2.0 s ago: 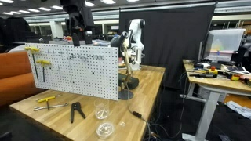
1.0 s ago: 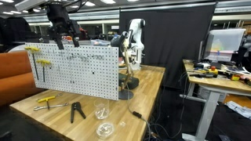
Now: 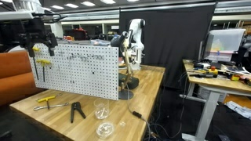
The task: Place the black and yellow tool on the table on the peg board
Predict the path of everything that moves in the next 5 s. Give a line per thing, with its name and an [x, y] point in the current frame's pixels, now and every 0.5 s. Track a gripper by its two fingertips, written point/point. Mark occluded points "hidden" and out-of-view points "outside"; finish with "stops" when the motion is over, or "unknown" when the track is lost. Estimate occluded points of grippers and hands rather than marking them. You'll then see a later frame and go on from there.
gripper: [52, 56]/[34, 57] [39, 63]/[18, 65] [36, 66]/[14, 68] [29, 79]/[6, 83] [32, 80]/[10, 84] [32, 79]/[12, 83] [37, 85]/[18, 89] [39, 85]/[21, 89] [40, 86]/[23, 89] [47, 91]/[31, 94] [53, 95]/[38, 99]

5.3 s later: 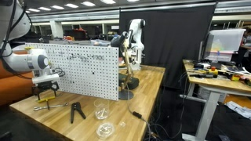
black and yellow T-handle hex key: [47, 101] [47, 101] [47, 101] [47, 101] [48, 101] [46, 101] [42, 93] [45, 82] [48, 78] [48, 76] [49, 72]
gripper: [55, 95]/[40, 99] [56, 98]/[41, 102] [55, 100]/[41, 103] [55, 102]/[43, 104] [53, 102]/[49, 103] [48, 103]/[47, 104] [39, 97]/[38, 98] [47, 83]/[46, 83] [48, 80]/[47, 80] [48, 81]/[47, 81] [52, 72]/[51, 73]

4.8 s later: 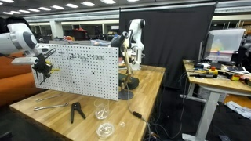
black and yellow T-handle hex key: [48, 74] [49, 69] [51, 64] [50, 65] [48, 61] [44, 59] [43, 55] [44, 53] [45, 54] [46, 55] [47, 56]
gripper: [49, 77]/[48, 77] [53, 69]/[52, 69] [50, 67]/[49, 67] [50, 68]/[49, 68] [48, 64]/[47, 64] [43, 62]/[42, 62] [42, 58]/[41, 58] [43, 54]/[42, 54] [44, 58]/[44, 57] [45, 58]/[44, 58] [49, 61]/[44, 60]

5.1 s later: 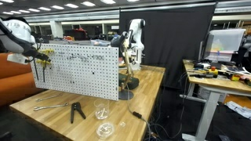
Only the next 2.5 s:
gripper: [49, 61]/[43, 60] [49, 61]/[43, 60] [48, 61]/[39, 59] [43, 59]/[33, 59] [42, 54]/[32, 54] [41, 53]/[31, 52]

